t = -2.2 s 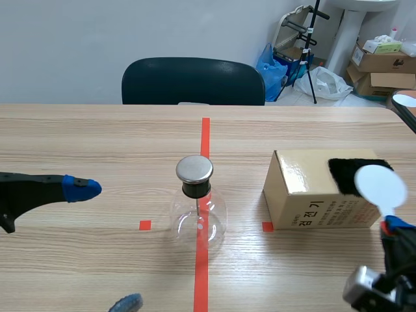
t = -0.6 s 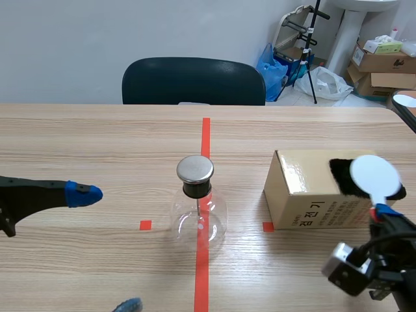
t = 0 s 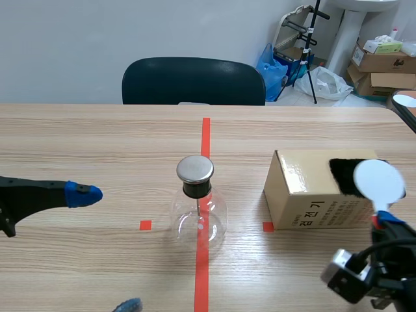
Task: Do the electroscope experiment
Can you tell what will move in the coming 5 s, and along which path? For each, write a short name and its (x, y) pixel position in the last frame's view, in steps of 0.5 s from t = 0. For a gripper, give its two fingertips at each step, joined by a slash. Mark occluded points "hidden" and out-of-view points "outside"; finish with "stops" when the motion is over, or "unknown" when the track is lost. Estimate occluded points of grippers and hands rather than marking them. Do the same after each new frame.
white round plastic paddle: (380, 186) (356, 187) (358, 187) (365, 187) (362, 169) (332, 139) (303, 136) (277, 141) (254, 146) (249, 148) (249, 148)
robot's left gripper: (104, 203)/(137, 300) (104, 203)/(137, 300) (104, 203)/(137, 300) (104, 203)/(137, 300) (114, 213)/(147, 310) (122, 270)/(122, 270) (142, 235)/(142, 235) (149, 218)/(149, 218) (152, 222)/(152, 222) (157, 225)/(157, 225) (157, 225)/(157, 225)
robot's right gripper: (381, 223)/(382, 222) (362, 225)/(363, 224) (390, 227)/(391, 226) (370, 224)/(370, 224) (369, 202)/(369, 201) (335, 166)/(335, 165) (290, 167)/(291, 166) (267, 171)/(268, 170) (260, 178)/(261, 177) stops

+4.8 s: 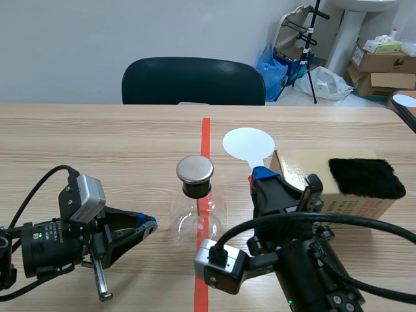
white round plastic paddle: (249, 148) (250, 148) (251, 148) (252, 147) (253, 147) (254, 147) (254, 147) (250, 148) (231, 153) (215, 159) (198, 164)
robot's right gripper: (258, 180)/(258, 179) (259, 179)/(259, 179) (259, 179)/(259, 179) (259, 179)/(259, 178) (261, 179)/(262, 178) (261, 179)/(262, 178) (262, 179)/(262, 178) (259, 179)/(259, 178) (222, 192)/(222, 192) (213, 197)/(213, 196) (213, 197)/(213, 196)

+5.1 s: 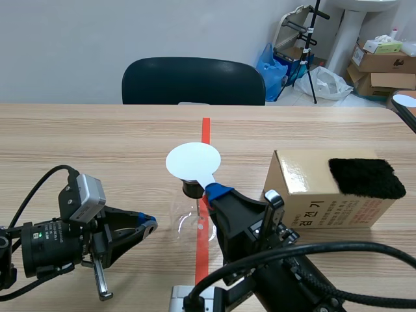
white round plastic paddle: (195, 165) (236, 154) (276, 145) (304, 144) (286, 145) (225, 155) (193, 166) (194, 166) (195, 165) (231, 158) (268, 150)
robot's right gripper: (213, 197)/(213, 196) (227, 190)/(227, 189) (283, 175)/(283, 175) (308, 175)/(308, 174) (292, 175)/(292, 174) (232, 188)/(233, 187) (212, 198)/(212, 197) (212, 198)/(212, 197) (213, 197)/(213, 196) (250, 182)/(250, 181) (294, 175)/(295, 174)

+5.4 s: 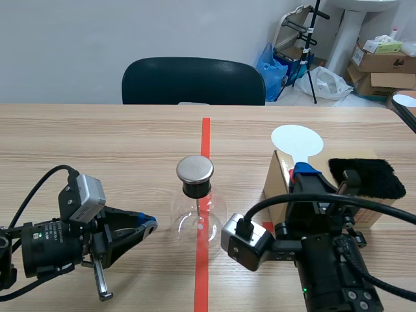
white round plastic paddle: (297, 144) (297, 144) (297, 144) (297, 144) (297, 144) (297, 144) (297, 144) (296, 144) (271, 147) (222, 155) (198, 164)
robot's right gripper: (299, 174)/(299, 174) (299, 174)/(299, 174) (299, 174)/(299, 174) (299, 174)/(299, 174) (299, 174)/(299, 174) (299, 174)/(299, 174) (299, 174)/(299, 174) (299, 174)/(299, 174) (281, 176)/(281, 175) (230, 188)/(231, 188) (211, 198)/(211, 197)

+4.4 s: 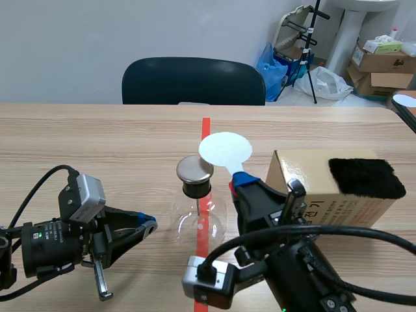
white round plastic paddle: (227, 153) (203, 162) (193, 166) (193, 166) (194, 166) (194, 166) (194, 166) (194, 166) (196, 165) (205, 160) (260, 150)
robot's right gripper: (239, 185)/(239, 184) (211, 198)/(211, 197) (212, 198)/(212, 197) (212, 198)/(212, 197) (212, 198)/(212, 197) (212, 198)/(212, 197) (212, 198)/(212, 197) (212, 198)/(212, 197) (212, 198)/(212, 197) (212, 198)/(212, 197) (269, 177)/(269, 176)

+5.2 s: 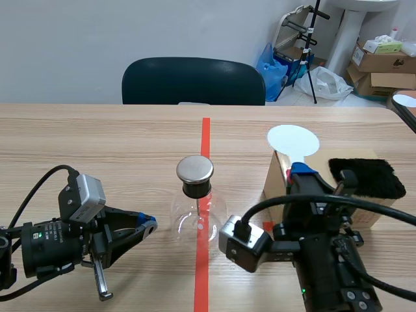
white round plastic paddle: (293, 144) (327, 146) (285, 148) (242, 150) (208, 160) (212, 159) (224, 155) (237, 151) (284, 148) (305, 146) (276, 146)
robot's right gripper: (297, 175)/(297, 174) (324, 176)/(324, 175) (312, 175)/(313, 174) (255, 180)/(255, 179) (218, 194)/(219, 193) (218, 194)/(218, 193) (218, 194)/(218, 193) (240, 185)/(240, 184) (300, 175)/(300, 174) (319, 175)/(320, 174) (291, 175)/(292, 174)

